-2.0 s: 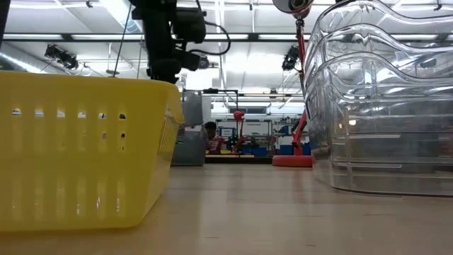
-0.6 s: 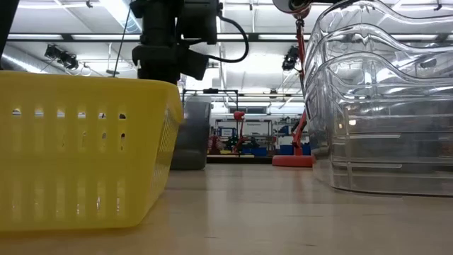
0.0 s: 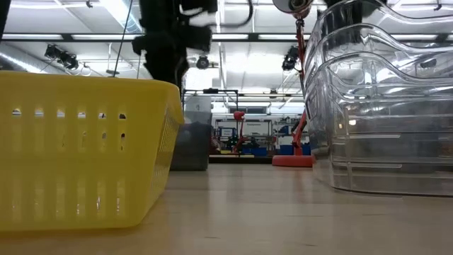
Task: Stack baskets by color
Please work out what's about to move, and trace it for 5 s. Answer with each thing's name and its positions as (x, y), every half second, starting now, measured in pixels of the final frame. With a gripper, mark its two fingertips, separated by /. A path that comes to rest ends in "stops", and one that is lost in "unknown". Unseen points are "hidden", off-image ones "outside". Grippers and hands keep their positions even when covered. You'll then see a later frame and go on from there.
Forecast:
gray bin with red label: (372, 145) (372, 145) (372, 145) (372, 145) (349, 142) (327, 139) (302, 136) (278, 132) (264, 144) (261, 147) (261, 147)
robot's left gripper: (178, 104)/(175, 104) (183, 94)/(178, 93) (170, 86)/(163, 86) (160, 84)/(150, 82) (154, 82)/(142, 82) (182, 66)/(172, 70) (179, 65)/(169, 69) (175, 68)/(163, 70) (193, 60)/(185, 60) (245, 82)/(247, 83) (270, 103)/(276, 103)
robot's right gripper: (301, 54)/(306, 57) (326, 109)/(331, 110) (326, 127)/(330, 126) (325, 144)/(330, 141) (319, 146)/(321, 146) (281, 130)/(281, 131) (261, 120)/(261, 120) (239, 102)/(240, 103) (235, 91)/(242, 99) (285, 70)/(290, 75) (297, 61)/(301, 63)

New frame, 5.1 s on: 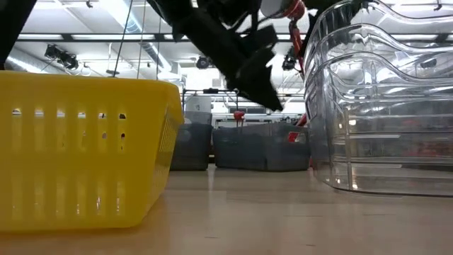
gray translucent bin: (167, 148) (167, 148) (163, 147) (157, 147) (154, 147) (154, 147) (154, 147) (155, 147) (162, 148) (167, 148) (171, 148)
gray translucent bin: (168, 135) (168, 135) (164, 135) (158, 135) (154, 135) (154, 135) (154, 135) (156, 135) (163, 134) (168, 134) (172, 134)
gray bin with red label: (261, 147) (261, 147) (251, 139) (247, 120) (231, 90) (191, 72) (160, 96) (155, 97) (162, 101) (166, 114) (171, 115)
robot's left gripper: (274, 108)/(281, 107) (276, 127)/(283, 129) (259, 139)/(260, 139) (256, 112)/(256, 112) (239, 74)/(239, 74) (179, 68)/(179, 68) (144, 86)/(143, 86) (127, 85)/(126, 85) (144, 78)/(140, 77) (147, 80)/(126, 76) (140, 111)/(121, 116)
robot's right gripper: (298, 57)/(302, 60) (301, 52)/(305, 57) (305, 41)/(310, 48) (308, 26)/(312, 34) (313, 21)/(317, 29) (317, 39)/(321, 44) (316, 38)/(321, 44) (316, 37)/(320, 43) (316, 37)/(320, 43) (315, 36)/(320, 42) (313, 39)/(317, 46)

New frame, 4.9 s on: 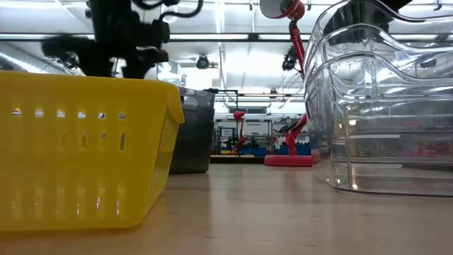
gray translucent bin: (167, 148) (188, 148) (198, 148) (209, 148) (219, 147) stops
gray translucent bin: (168, 134) (189, 134) (199, 134) (209, 135) (219, 135) stops
gray bin with red label: (166, 115) (188, 115) (199, 118) (209, 120) (219, 123) stops
robot's left gripper: (134, 106)/(114, 109) (163, 115)/(147, 122) (173, 116)/(162, 121) (189, 115)/(180, 120) (198, 85)/(187, 95) (137, 83)/(123, 82) (68, 81)/(56, 75) (39, 112)/(22, 111) (18, 135)/outside (14, 146)/(1, 146) (1, 131)/outside
robot's right gripper: (315, 40)/(319, 46) (311, 38)/(315, 45) (311, 38)/(315, 44) (311, 38)/(315, 44) (310, 37)/(314, 43) (310, 38)/(315, 44) (304, 41)/(309, 45) (297, 37)/(301, 42) stops

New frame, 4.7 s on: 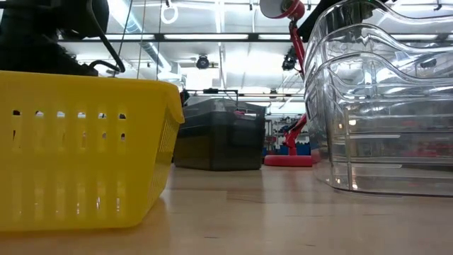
robot's left gripper: (7, 146)/(5, 146) (22, 99)/(21, 99) (76, 91)/(75, 91) (89, 118)/(89, 118) (89, 133)/(89, 133) (96, 137)/(95, 137) (106, 122)/(105, 122) (132, 113)/(128, 112) (72, 43)/(26, 33) (42, 71)/outside (0, 80)/outside
robot's right gripper: (296, 36)/(301, 41) (296, 36)/(301, 41) (296, 36)/(301, 41) (296, 36)/(301, 41) (296, 36)/(301, 41) (295, 36)/(300, 41) (294, 33)/(298, 39) (293, 33)/(298, 38) (293, 32)/(297, 38) (291, 27)/(295, 34) (291, 28)/(295, 35)

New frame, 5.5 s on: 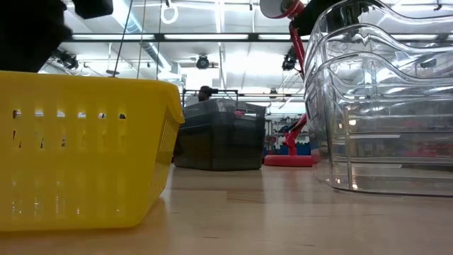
yellow slotted basket: (74, 151) (95, 123) (116, 95) (128, 77) (120, 95) (114, 121) (114, 133) (115, 144) stops
robot's left gripper: outside outside (58, 115)/(57, 116) (74, 67)/(73, 67) (71, 91)/(70, 91) (89, 111)/(88, 111) (102, 112)/(93, 111) (136, 93)/(130, 90) (148, 82)/(145, 80) (154, 61)/(153, 59) (138, 53)/(138, 53)
robot's right gripper: (291, 28)/(295, 35) (291, 28)/(295, 35) (291, 28)/(295, 35) (291, 29)/(296, 36) (291, 28)/(295, 35) (291, 28)/(295, 35) (291, 28)/(295, 35) (297, 38)/(301, 43) (315, 58)/(317, 61) (329, 55)/(329, 57) (333, 54)/(333, 55)

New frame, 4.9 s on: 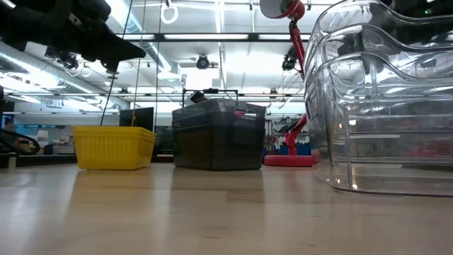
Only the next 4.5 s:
robot's left gripper: (143, 52)/(143, 52) (126, 48)/(126, 48) (115, 47)/(115, 46) (115, 57)/(115, 56) stops
robot's right gripper: (332, 53)/(332, 53) (341, 60)/(341, 60) (348, 60)/(348, 60) (349, 65)/(349, 65) stops

